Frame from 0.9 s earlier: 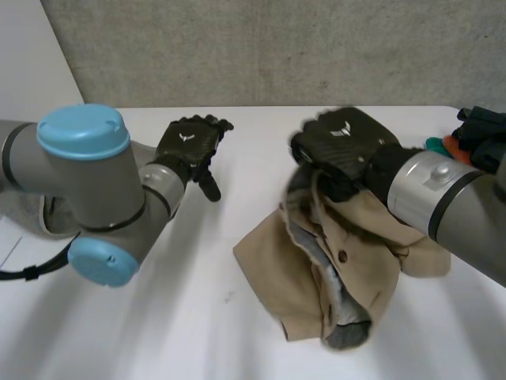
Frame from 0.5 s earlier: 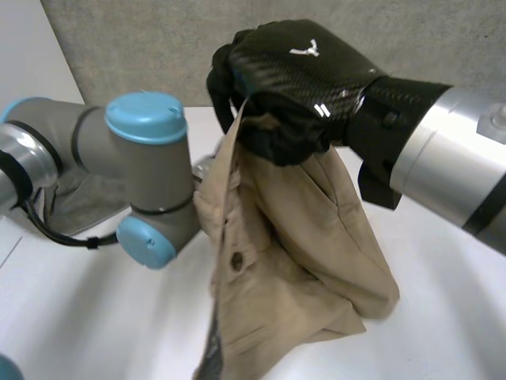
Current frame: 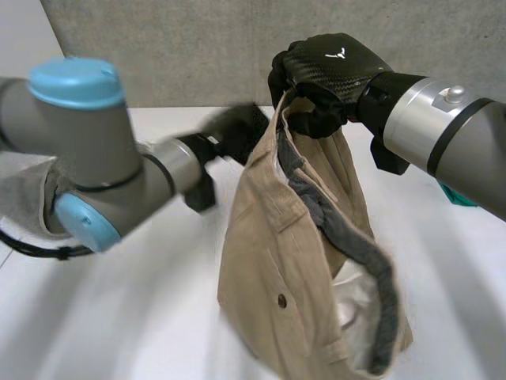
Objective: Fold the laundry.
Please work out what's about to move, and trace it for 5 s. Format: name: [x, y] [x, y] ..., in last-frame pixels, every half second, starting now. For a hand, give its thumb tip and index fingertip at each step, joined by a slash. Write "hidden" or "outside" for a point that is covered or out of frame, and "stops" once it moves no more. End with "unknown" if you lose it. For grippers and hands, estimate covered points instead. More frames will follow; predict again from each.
khaki shorts: [304, 257] [316, 261] [336, 258] [345, 254] [347, 249] [336, 239] [328, 234] [340, 198] [341, 198] [336, 218] [299, 193]
left hand: [267, 178]/[273, 121] [199, 192]/[206, 114] [208, 252]/[226, 184] [230, 282]/[250, 228] [261, 292]/[276, 256] [245, 251]/[255, 228] [219, 216]/[227, 199] outside [212, 299]/[229, 227] [262, 297]/[276, 230] [220, 191]/[226, 142]
right hand: [296, 122]/[279, 107] [350, 127]/[337, 112] [414, 182]/[378, 132] [427, 205]/[392, 157] [406, 209]/[387, 186] [399, 254]/[369, 207] [394, 250]/[366, 209] [402, 120]/[385, 95] [391, 90]/[374, 64] [356, 132]/[340, 107] [368, 123]/[354, 95]

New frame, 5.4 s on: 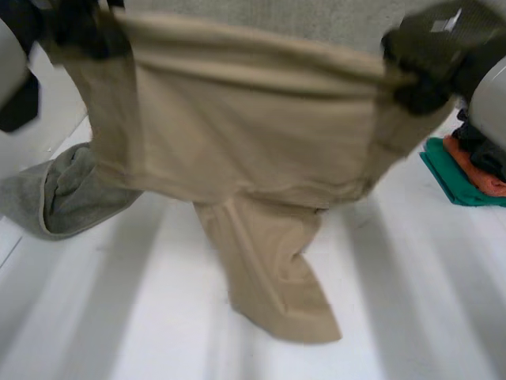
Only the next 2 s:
khaki shorts: [249, 154] [252, 182] [254, 210] [253, 216] [250, 217]
left hand: [120, 51]/[119, 24] [131, 73]/[130, 22] [141, 95]/[142, 20] [154, 184]/[161, 127] [168, 289]/[182, 262]
right hand: [403, 97]/[391, 67] [381, 137]/[363, 95] [358, 176]/[335, 123] [359, 213]/[339, 172] [366, 249]/[350, 227]

